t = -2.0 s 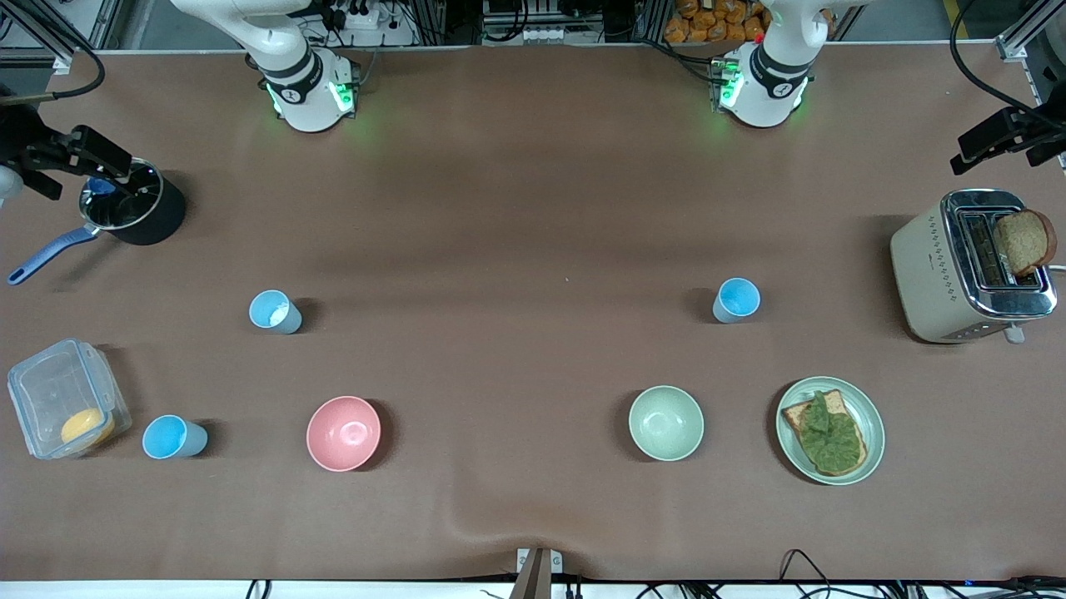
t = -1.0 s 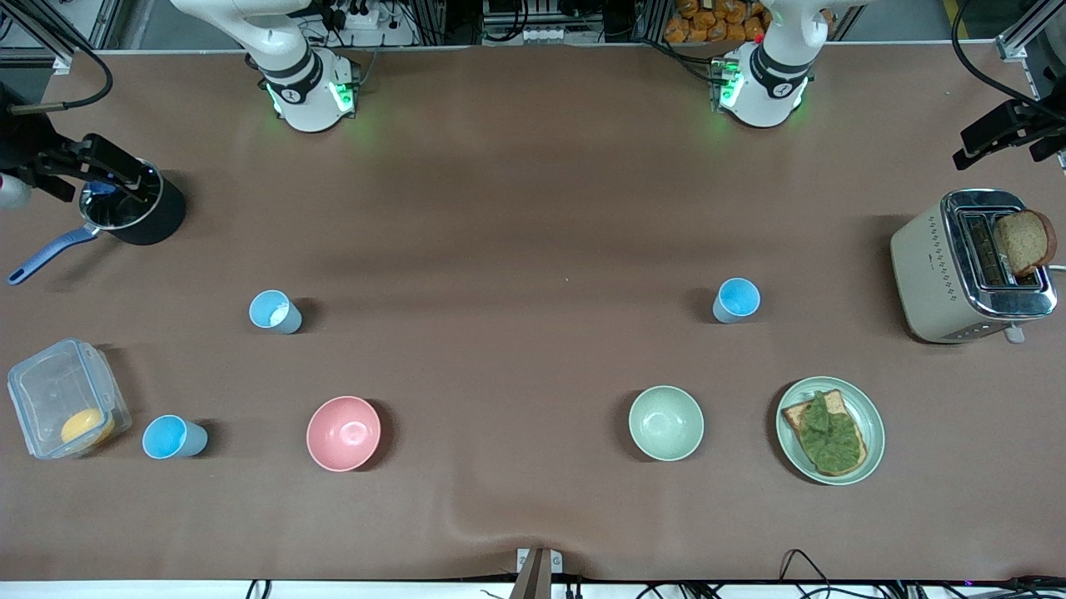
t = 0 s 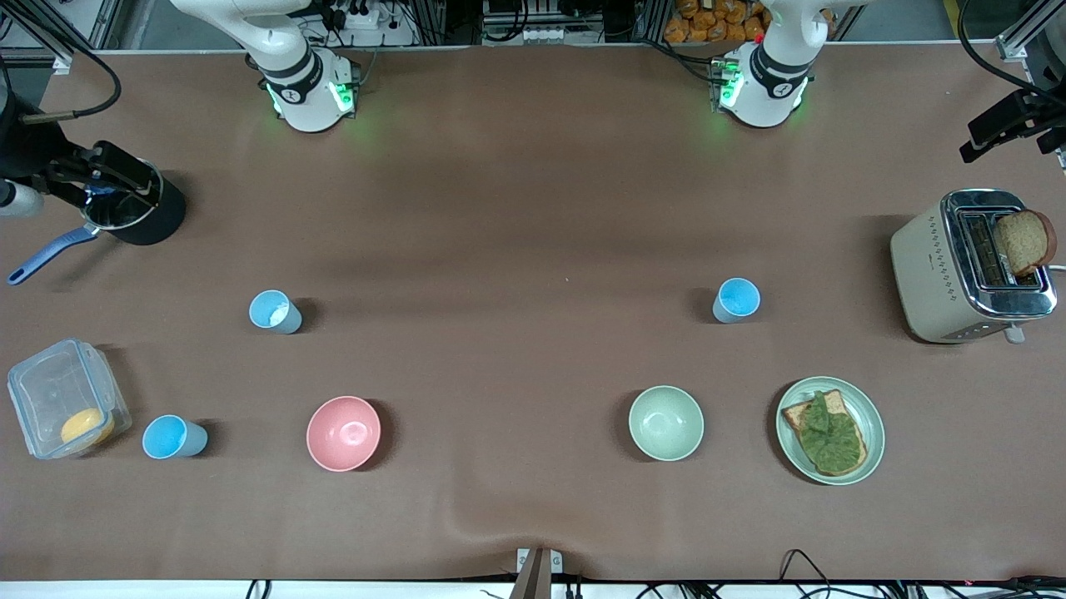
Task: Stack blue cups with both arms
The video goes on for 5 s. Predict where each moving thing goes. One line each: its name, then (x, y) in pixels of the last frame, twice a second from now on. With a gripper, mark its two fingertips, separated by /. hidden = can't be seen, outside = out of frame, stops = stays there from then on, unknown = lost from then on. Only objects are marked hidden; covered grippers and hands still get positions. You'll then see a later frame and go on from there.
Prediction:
pale blue cup: (275, 313) (275, 313) (275, 313) (275, 313) (275, 313) (275, 313) (275, 313) (275, 313) (276, 313) (278, 313) (319, 310)
robot's right gripper: (87, 200)/(154, 199) (89, 202)/(156, 201) (91, 203)/(157, 202) (107, 216)/(171, 215) (140, 247)/(198, 245) (188, 277)/(240, 276) (226, 302)/(274, 302) (264, 303)/(308, 306) (271, 310)/(313, 313) (289, 312)/(304, 313) (286, 305)/(288, 305)

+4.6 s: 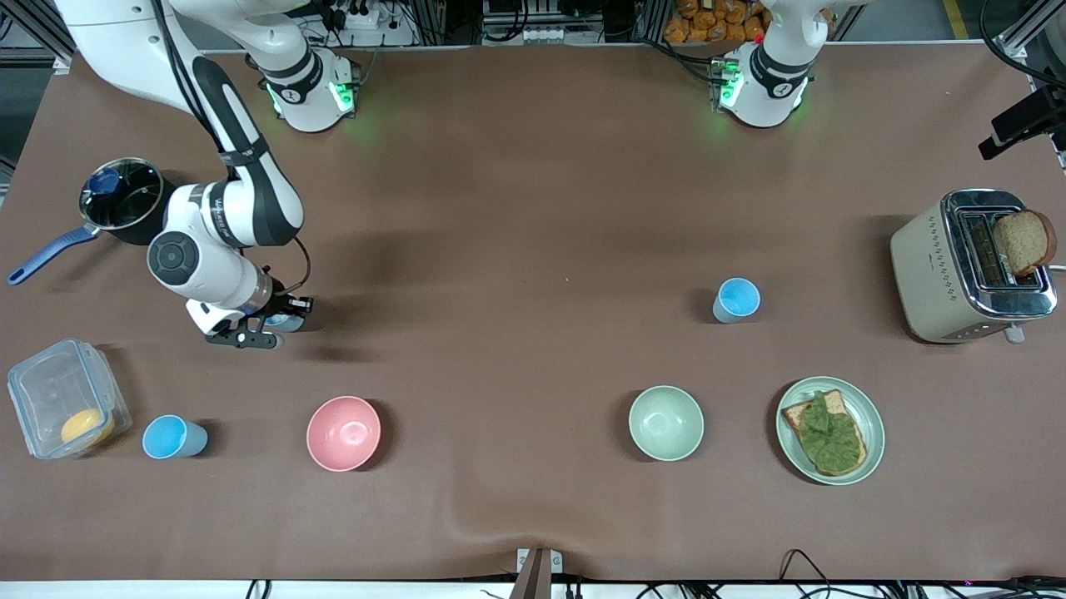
pale blue cup: (278, 313) (323, 310) (375, 307) (480, 299) hidden hidden hidden hidden (525, 275) stops
robot's left gripper: (985, 154)/(1054, 144) (987, 152)/(1056, 143) (988, 152)/(1057, 143) (989, 152)/(1058, 143) (988, 151)/(1057, 142) (978, 149)/(1046, 142) (973, 155)/(1040, 148) (948, 191)/(1013, 185) (927, 206)/(992, 203) (871, 238)/(933, 238) (790, 272)/(849, 270)
robot's right gripper: (291, 312)/(302, 313) (287, 303)/(289, 304) (390, 302)/(392, 302) (499, 296)/(501, 296) (542, 277)/(544, 278) (539, 277)/(543, 278) (526, 273)/(554, 281) (487, 244)/(538, 261) (337, 262)/(392, 282) (227, 246)/(283, 265) (164, 236)/(222, 250)

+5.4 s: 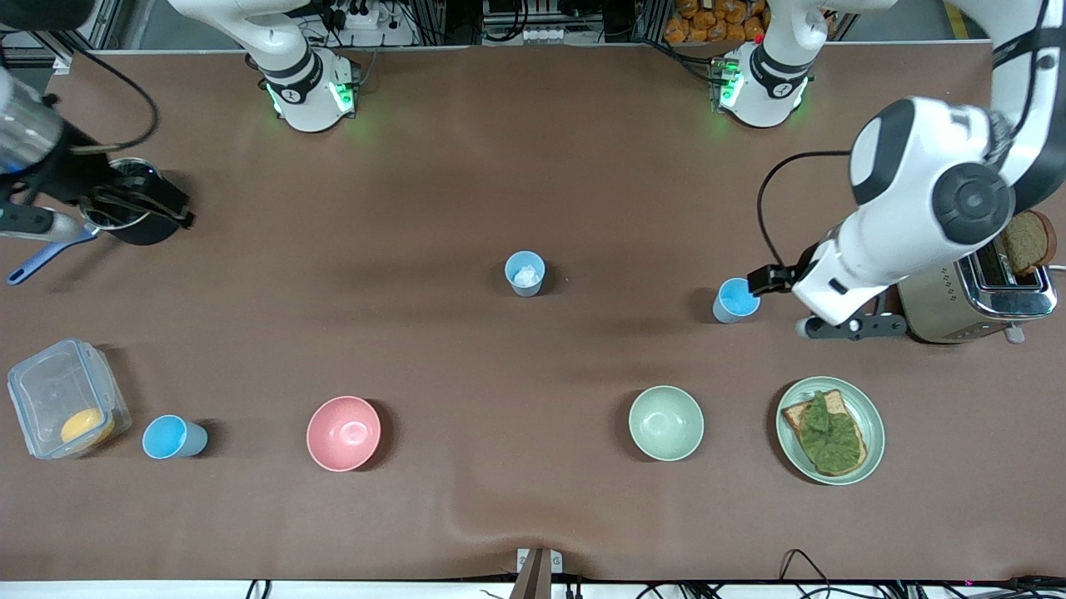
bright blue cup: (736, 301) (736, 301) (736, 301) hidden hidden hidden hidden hidden (681, 298) (587, 276) (530, 271)
robot's left gripper: (756, 293)/(811, 291) (722, 304)/(772, 301) (701, 310)/(748, 307) (692, 311)/(738, 309) (691, 309)/(736, 307) (695, 302)/(730, 300) (711, 300)/(715, 300) (717, 308)/(719, 308) (669, 289)/(671, 290) (561, 253)/(563, 253) (534, 255)/(536, 255)
robot's right gripper: (123, 216)/(183, 221) (89, 211)/(151, 215) (70, 225)/(138, 220) (81, 225)/(150, 218) (73, 217)/(142, 211) (52, 216)/(120, 214) (51, 215)/(119, 217) (45, 208)/(112, 210) stops

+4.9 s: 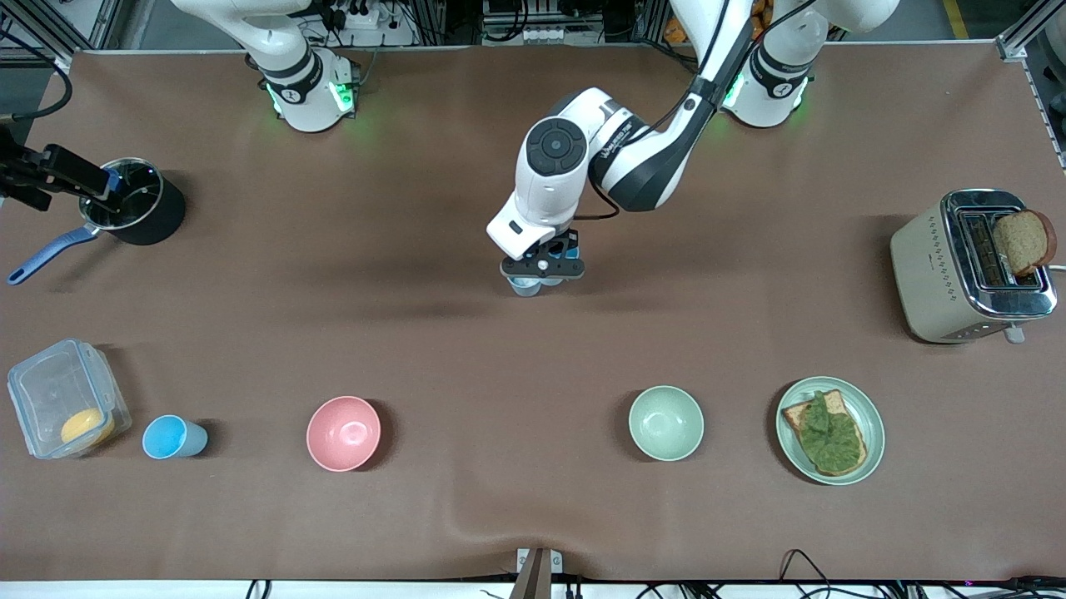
robot's left gripper: (534, 256)/(536, 256) (524, 248)/(526, 248) (513, 248)/(515, 248) (510, 252)/(512, 252) (507, 249)/(509, 249) (505, 253)/(515, 252) (492, 264)/(535, 266) (545, 282)/(597, 281) (708, 271)/(767, 269) (849, 225)/(914, 224) (917, 216)/(991, 214)
robot's right gripper: (50, 204)/(117, 205) (53, 201)/(119, 202) (58, 194)/(123, 193) (55, 190)/(121, 187) (57, 188)/(123, 184) (58, 187)/(123, 184) (58, 187)/(124, 184) (55, 187)/(122, 184) (50, 187)/(119, 185) (59, 189)/(128, 186) (59, 189)/(128, 187)

